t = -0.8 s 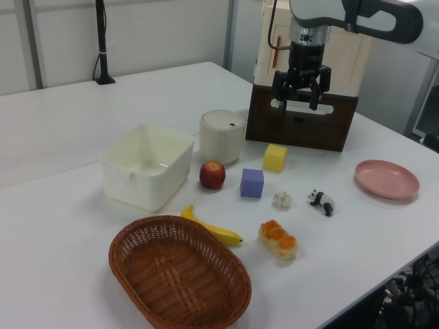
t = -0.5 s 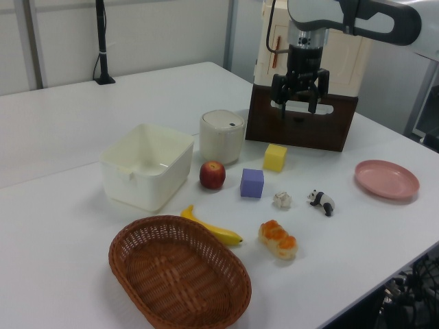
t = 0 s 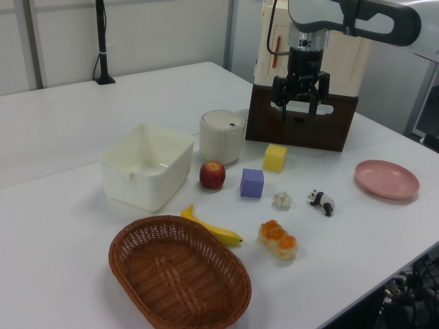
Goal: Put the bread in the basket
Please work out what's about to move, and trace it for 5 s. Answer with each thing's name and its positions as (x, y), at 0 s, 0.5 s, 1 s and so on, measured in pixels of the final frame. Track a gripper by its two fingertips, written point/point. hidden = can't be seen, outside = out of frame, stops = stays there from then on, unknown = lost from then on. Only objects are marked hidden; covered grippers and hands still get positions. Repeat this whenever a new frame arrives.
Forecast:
bread roll: (278, 240) (278, 240) (278, 240) (278, 240) (278, 240) (278, 240) (278, 240) (278, 240) (278, 240) (274, 219) (264, 187)
gripper: (311, 115)/(282, 120) (309, 117)/(281, 122) (310, 137)/(282, 143) (315, 179)/(288, 189) (315, 204)/(289, 215) (300, 213)/(275, 225) (295, 222)/(270, 234) (291, 230)/(266, 242) (287, 235)/(266, 246) (276, 232)/(267, 235) (272, 175)/(263, 178)

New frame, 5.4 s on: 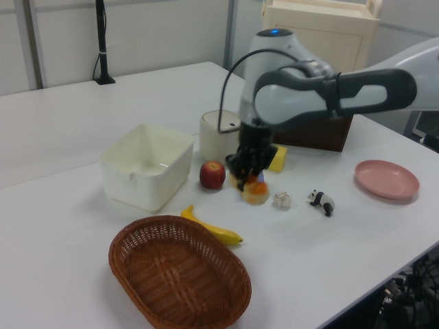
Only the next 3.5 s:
bread roll: (249, 184) (218, 224) (202, 249) (185, 267) stops
gripper: (254, 183)/(244, 187) (220, 222)/(210, 228) (206, 244)/(192, 254) (210, 230)/(180, 251) (230, 191)/(199, 206) (276, 136)/(245, 143) (306, 121)/(276, 128) (316, 111)/(286, 116)

